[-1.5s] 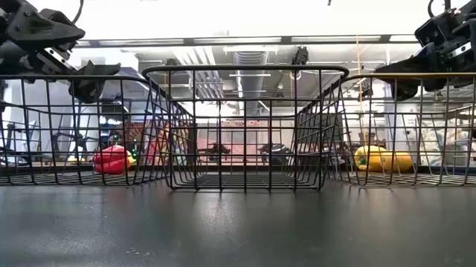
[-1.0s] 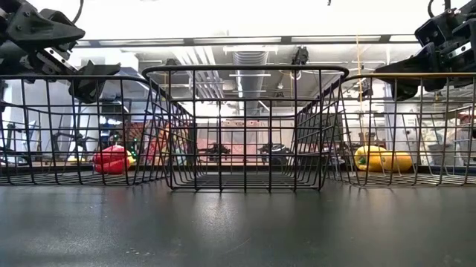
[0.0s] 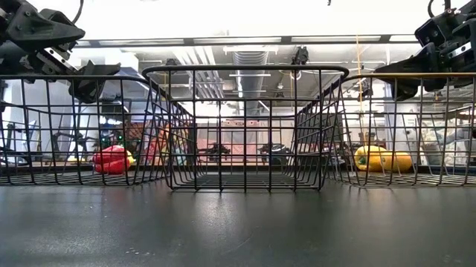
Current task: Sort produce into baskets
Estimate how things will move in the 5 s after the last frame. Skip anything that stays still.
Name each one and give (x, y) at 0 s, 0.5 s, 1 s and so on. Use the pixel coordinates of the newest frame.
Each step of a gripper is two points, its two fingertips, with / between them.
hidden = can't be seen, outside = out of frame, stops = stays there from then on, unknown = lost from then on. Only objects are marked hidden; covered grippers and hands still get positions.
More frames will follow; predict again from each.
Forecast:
left gripper: (85, 33)/(120, 67) (85, 33)/(120, 67) (85, 33)/(120, 67) (85, 33)/(120, 67) (85, 33)/(120, 67) (98, 14)/(126, 48) (99, 0)/(124, 31) (124, 18)/(132, 40) (130, 100)/(103, 97) (131, 137)/(105, 135) (126, 154)/(101, 151)

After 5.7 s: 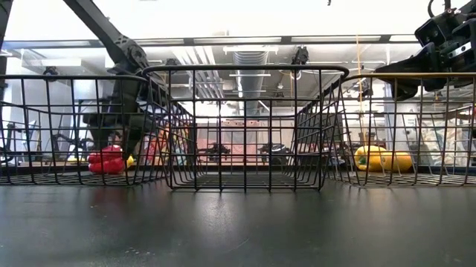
red bell pepper: (107, 160) (107, 160) (103, 160) (106, 153) (120, 124) (131, 55) (91, 55) (61, 77) (58, 122) (70, 148) (77, 158)
left gripper: (124, 159)/(102, 154) (126, 154)/(101, 151) (119, 158)/(97, 153) (121, 153)/(101, 146) (135, 121)/(113, 117) (147, 49)/(123, 49) (114, 53)/(82, 48) (88, 77)/(53, 68) (86, 124)/(52, 113) (97, 145)/(61, 137) (100, 148)/(64, 142)

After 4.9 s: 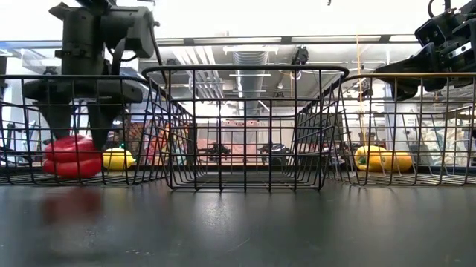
red bell pepper: (73, 157) (80, 158) stops
red bell pepper: hidden hidden hidden hidden hidden hidden hidden hidden (83, 37) (124, 86) (118, 123)
left gripper: (99, 150)/(62, 143) outside outside outside outside outside outside outside (114, 37)/(65, 27) (145, 96)/(110, 85) (140, 136)/(103, 123)

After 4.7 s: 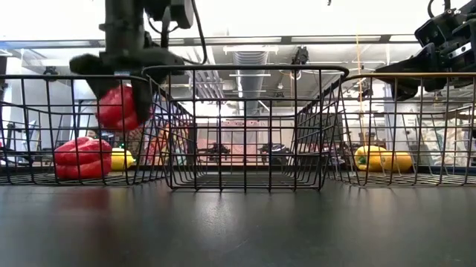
red bell pepper: (83, 159) (77, 159) (71, 159) stops
red bell pepper: (123, 108) (115, 132) (106, 151) (99, 154) (91, 156) stops
left gripper: (143, 123)/(106, 108) (138, 145)/(100, 132) (136, 143)/(97, 132) outside outside outside outside outside (177, 0)/(192, 26) (200, 0)/(209, 22) (224, 0)/(225, 17)
right gripper: (399, 67)/(375, 70) (399, 67)/(375, 70) (399, 67)/(375, 70) (399, 67)/(375, 70) (399, 67)/(375, 70) (392, 52)/(374, 56) (394, 17)/(382, 18) (368, 0)/(354, 0) (338, 0)/(321, 0) outside outside

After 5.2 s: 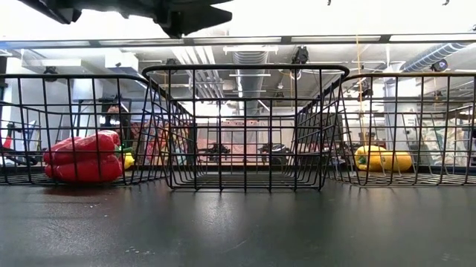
red bell pepper: hidden hidden hidden hidden hidden hidden hidden hidden hidden (454, 37) (239, 63)
left gripper: (234, 0)/(232, 16) (237, 2)/(235, 23) (240, 5)/(237, 30) (238, 9)/(237, 31) (231, 11)/(232, 28) (212, 0)/(214, 11) (208, 0)/(212, 16) (205, 0)/(210, 10) outside outside outside

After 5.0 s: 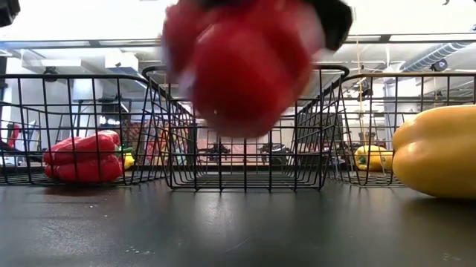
red bell pepper: (239, 63) (175, 139) (113, 142) (86, 144) (109, 144) (123, 146) (127, 149) (127, 149) (86, 123) hidden (100, 66)
left gripper: outside outside (15, 0)/(88, 35) (3, 33)/(104, 65) (3, 35)/(123, 74) (40, 61)/(134, 81) (85, 108)/(155, 97) (97, 156)/(152, 115) (11, 100)/(100, 67) outside (101, 65)/(89, 53)
right gripper: (197, 4)/(271, 41) (112, 98)/(219, 115) (158, 16)/(222, 91) (197, 0)/(244, 63) (203, 8)/(250, 86) (183, 101)/(237, 131) (162, 139)/(221, 145) (147, 131)/(210, 139) (127, 76)/(200, 114) (186, 0)/(244, 4) (223, 0)/(262, 44)

